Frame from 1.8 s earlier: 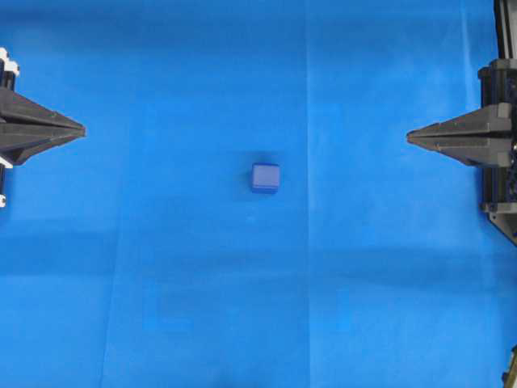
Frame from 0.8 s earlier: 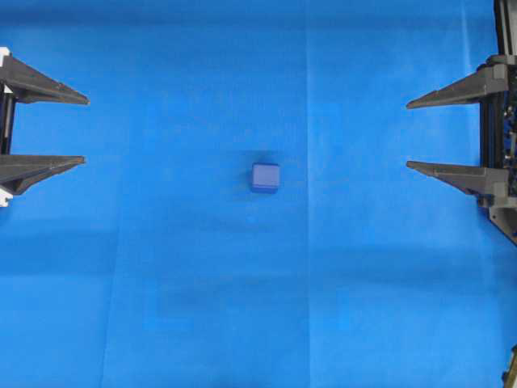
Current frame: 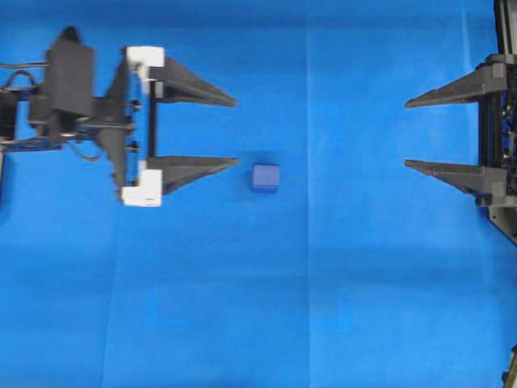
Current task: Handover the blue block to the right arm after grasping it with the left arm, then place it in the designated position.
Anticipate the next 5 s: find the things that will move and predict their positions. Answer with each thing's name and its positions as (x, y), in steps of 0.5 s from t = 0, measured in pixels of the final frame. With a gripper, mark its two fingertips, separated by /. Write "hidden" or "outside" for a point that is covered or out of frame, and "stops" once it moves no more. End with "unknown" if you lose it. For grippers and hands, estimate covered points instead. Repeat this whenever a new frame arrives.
left gripper: (236, 103)/(238, 162) (249, 108)/(251, 164) (262, 113)/(264, 166) (275, 118)/(276, 168) (278, 118)/(278, 166) (278, 118)/(278, 166) (278, 119)/(278, 166) (276, 123)/(277, 170) (271, 141)/(273, 183) (270, 150)/(271, 190) (268, 158)/(269, 196)
right gripper: (405, 104)/(405, 162) (405, 104)/(404, 162) (405, 104)/(404, 162) (405, 103)/(404, 162) (404, 104)/(404, 162) (403, 105)/(403, 163) (401, 106)/(401, 163) (399, 107)/(399, 164) (395, 109)/(395, 166) (391, 111)/(391, 167) (388, 112)/(388, 168)

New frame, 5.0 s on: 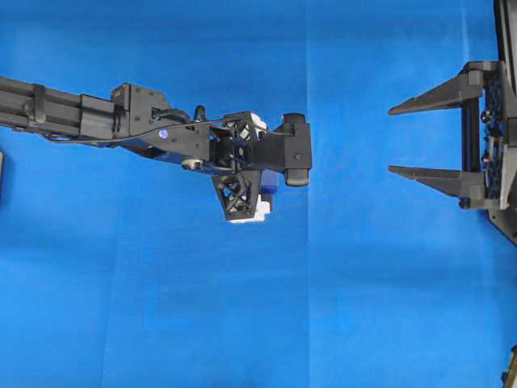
blue block: (265, 178) (265, 178) (265, 178) (259, 171) (254, 159) (251, 150) (248, 141) (246, 137) stops
left gripper: (268, 158)/(269, 196) (267, 162)/(268, 192) (267, 165)/(267, 190) (260, 156)/(261, 183) (256, 142)/(257, 171) (254, 131)/(255, 164) (253, 121)/(254, 158) (252, 117)/(254, 157) stops

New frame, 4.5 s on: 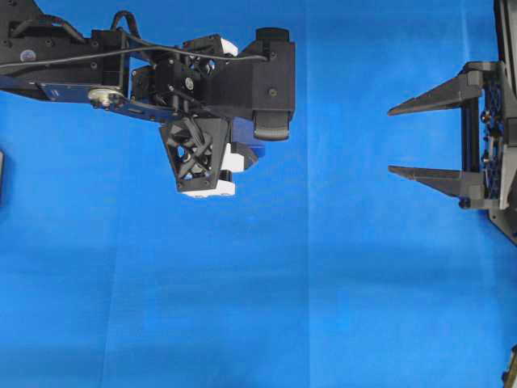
blue block: (247, 137) (248, 137) (247, 138) (240, 145) (230, 151) stops
left gripper: (253, 117)/(255, 157) (255, 117)/(258, 157) (255, 118)/(259, 160) (252, 124)/(256, 169) (250, 134)/(249, 176) stops
right gripper: (388, 112)/(388, 168) (388, 112)/(388, 168) (388, 112)/(388, 168) (388, 112)/(388, 168) (388, 110)/(388, 167) (385, 111)/(385, 167) (385, 111)/(385, 167) (388, 114)/(384, 162) (390, 122)/(384, 153) (389, 127)/(382, 152) (385, 128)/(379, 153)

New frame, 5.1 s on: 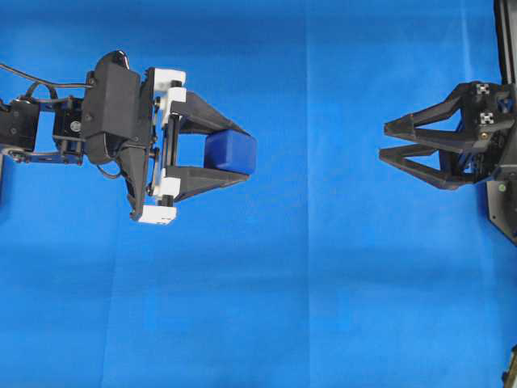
blue block: (230, 152) (230, 152) (230, 152) (230, 152) (230, 152) (230, 152) (231, 153) (233, 156) (239, 161) (283, 162) (314, 162)
left gripper: (250, 135)/(249, 176) (250, 135)/(249, 176) (250, 135)/(249, 176) (250, 135)/(249, 176) (250, 135)/(249, 176) (250, 135)/(249, 176) (250, 136)/(249, 177) (252, 138)/(251, 180) (258, 133)/(256, 186) (253, 129)/(251, 184) (249, 127)/(247, 183)
right gripper: (385, 129)/(379, 154) (377, 130)/(373, 155) (355, 134)/(354, 159) (273, 146)/(280, 171) (220, 146)/(233, 171) (202, 144)/(217, 169) (200, 145)/(216, 169) (203, 148)/(219, 171) (208, 152)/(226, 175) (253, 149)/(271, 176) (285, 144)/(300, 179)

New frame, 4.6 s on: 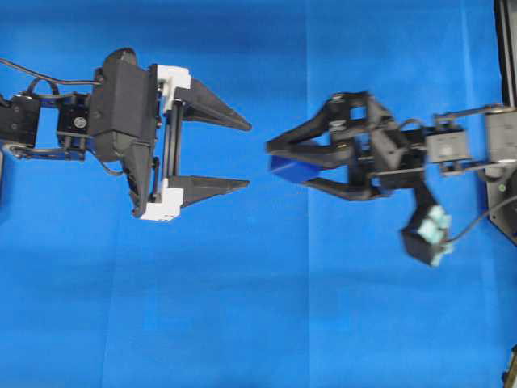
blue block: (296, 162) (320, 162) (343, 162) (363, 162) (363, 161) (363, 160) (364, 160) (368, 161) (374, 163) (362, 166) (325, 171)
right gripper: (267, 147)/(284, 175) (291, 144)/(305, 180) (315, 140)/(326, 185) (334, 137)/(343, 188) (335, 137)/(343, 189) (335, 137)/(343, 189) (336, 137)/(343, 189) (341, 140)/(348, 190) (348, 143)/(355, 190) (339, 146)/(345, 192) (305, 153)/(310, 196)

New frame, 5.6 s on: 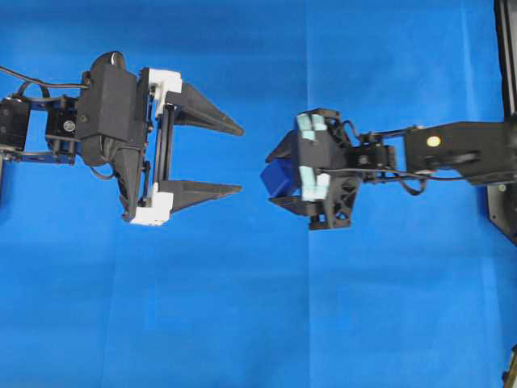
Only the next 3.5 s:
blue block: (282, 178) (258, 196) (251, 200) (249, 203) hidden (275, 205) stops
right gripper: (266, 160)/(269, 200) (243, 178)/(247, 217) (237, 183)/(240, 220) (236, 185)/(238, 224) (237, 181)/(240, 225) (258, 166)/(262, 214) (310, 141)/(315, 197) (352, 121)/(358, 183)

